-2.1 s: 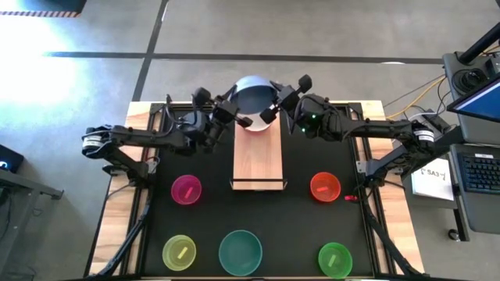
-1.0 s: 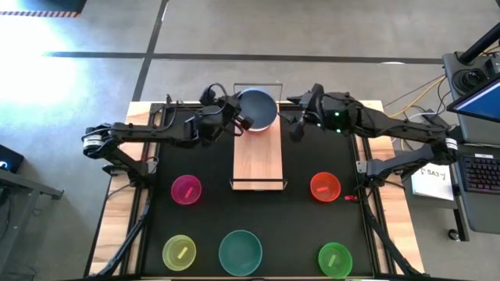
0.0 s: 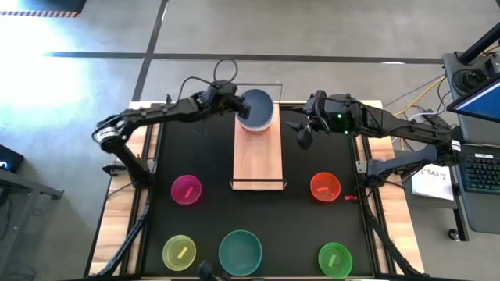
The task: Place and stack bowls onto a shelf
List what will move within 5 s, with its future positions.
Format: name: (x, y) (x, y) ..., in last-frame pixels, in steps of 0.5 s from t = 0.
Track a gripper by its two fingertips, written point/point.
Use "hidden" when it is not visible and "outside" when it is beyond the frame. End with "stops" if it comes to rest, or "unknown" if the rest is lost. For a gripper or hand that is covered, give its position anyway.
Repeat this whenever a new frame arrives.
left gripper: (240, 98)/(244, 100) (240, 104)/(244, 104) (241, 108)/(245, 107) (240, 112)/(247, 108) (235, 126)/(252, 116) (227, 169)/(245, 158) (219, 212)/(237, 200) (215, 237)/(233, 224) (218, 242)/(233, 231) (222, 240)/(230, 236) (219, 241)/(222, 240)
right gripper: (290, 108)/(285, 123) (294, 112)/(293, 128) (295, 114)/(296, 130) (297, 116)/(297, 131) (301, 119)/(301, 133) (301, 120)/(299, 134) (301, 121)/(298, 135) (304, 125)/(302, 138) stops

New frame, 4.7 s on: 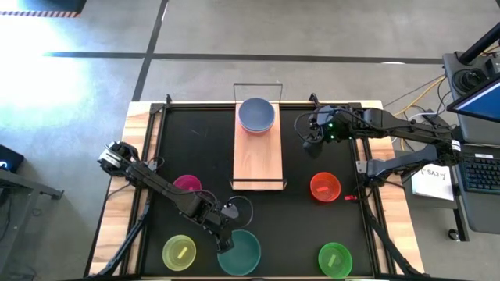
teal bowl: (239, 252) (227, 260) (228, 228) (235, 184) (249, 132) (258, 109) (268, 111) (275, 113) (276, 117) (271, 116) (264, 114)
left gripper: (224, 238)/(227, 237) (216, 243)/(219, 242) (213, 212)/(216, 211) (218, 170)/(221, 170) (232, 123)/(235, 123) (242, 103)/(245, 102) (250, 103)/(253, 102) (255, 106)/(258, 105) (256, 109)/(259, 108) (251, 110)/(255, 109) (245, 110)/(249, 109)
right gripper: (306, 126)/(303, 140) (306, 126)/(303, 140) (306, 126)/(303, 140) (300, 124)/(296, 137) (287, 115)/(284, 126) (283, 103)/(280, 116) (286, 101)/(279, 113) (288, 100)/(283, 115) (285, 106)/(282, 112) (280, 106)/(277, 110) (275, 105)/(272, 108)

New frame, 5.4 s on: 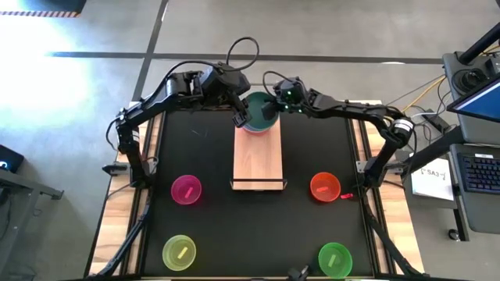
magenta translucent bowl: (186, 190) (186, 190) (186, 190) (186, 190) (186, 190) (187, 189) (196, 186) (206, 181) (226, 165) (248, 159) (255, 163)
left gripper: (240, 110)/(244, 109) (235, 112)/(246, 105) (229, 124)/(240, 112) (222, 139)/(230, 122) (190, 177)/(197, 161) (186, 184)/(192, 169) (192, 178)/(197, 169) (199, 171)/(202, 168) (218, 156)/(220, 154) (239, 152)/(242, 149) (245, 157)/(249, 152)
right gripper: (270, 104)/(268, 107) (270, 101)/(265, 107) (281, 102)/(280, 110) (295, 104)/(298, 114) (310, 110)/(315, 121) (305, 113)/(312, 123) stops

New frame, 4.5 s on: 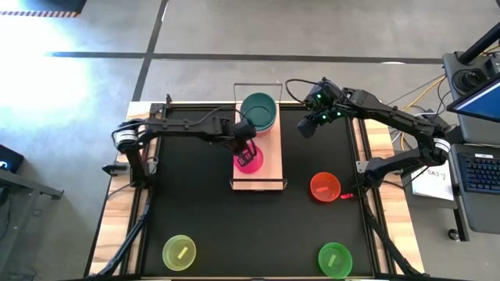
magenta translucent bowl: (248, 158) (255, 162) (260, 165) stops
orange translucent bowl: (325, 187) (325, 187) (325, 187) (325, 187) (325, 187) (325, 187) (325, 187) (321, 188) (317, 189) (310, 177) (293, 157)
left gripper: (239, 151)/(241, 149) (245, 156)/(248, 152) (249, 161)/(254, 155) (249, 164)/(252, 157) (249, 167)/(250, 159) (248, 170)/(248, 160) (242, 171)/(241, 161) (241, 172)/(240, 162) stops
right gripper: (302, 113)/(309, 125) (302, 113)/(309, 125) (303, 117)/(309, 129) (309, 135)/(314, 148) (315, 154)/(318, 168) (319, 169)/(322, 183) (319, 171)/(321, 181) (317, 173)/(319, 180) (316, 174)/(317, 179) (311, 162)/(311, 166) (297, 143)/(298, 147)

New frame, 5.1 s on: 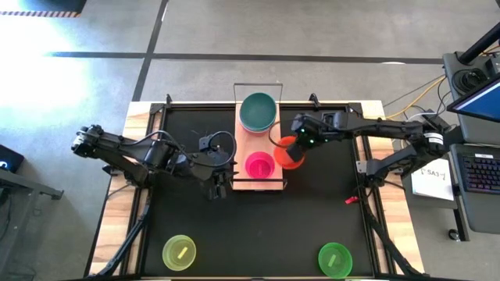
orange translucent bowl: (289, 153) (279, 158) (270, 163) (263, 166) stops
yellow translucent bowl: (179, 252) (179, 252) (179, 252) (179, 252) (179, 252) (179, 252) (179, 252) (179, 251) (179, 249) (181, 235) (188, 200)
left gripper: (238, 173)/(237, 162) (236, 175)/(235, 164) (233, 177)/(233, 166) (228, 180)/(230, 168) (220, 184)/(225, 171) (212, 188)/(220, 173) (175, 238)/(190, 227) (172, 239)/(181, 232) (170, 237)/(174, 235) (172, 224)/(175, 222) (178, 189)/(181, 187)
right gripper: (294, 139)/(295, 143) (285, 145)/(286, 149) (277, 150)/(277, 154) (272, 153)/(272, 158) (271, 150)/(273, 158) (271, 148)/(275, 158) (278, 148)/(284, 158) (280, 149)/(285, 159) (281, 150)/(287, 160) (281, 149)/(286, 159) (277, 143)/(283, 155)

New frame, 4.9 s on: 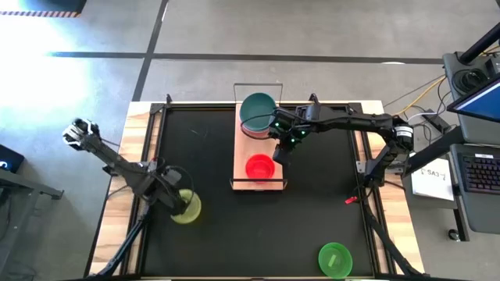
yellow translucent bowl: (184, 206) (203, 174) (223, 146) (241, 129) (248, 116) (251, 113) (257, 118) (265, 133) (265, 150) (262, 161) (260, 167)
left gripper: (174, 195)/(177, 193) (191, 166)/(194, 163) (211, 140)/(213, 137) (230, 122)/(232, 120) (236, 108)/(238, 106) (238, 107)/(240, 103) (245, 113)/(240, 104) (253, 122)/(240, 107) (248, 129)/(240, 113) (242, 132)/(237, 120) (238, 134)/(235, 123)
right gripper: (278, 145)/(284, 156) (273, 136)/(279, 149) (266, 128)/(270, 142) (258, 114)/(256, 129) (260, 100)/(257, 116) (261, 100)/(259, 109) (265, 106)/(264, 110) (272, 121)/(270, 125) (273, 138)/(271, 142) (271, 150)/(269, 153) (270, 157)/(268, 160)

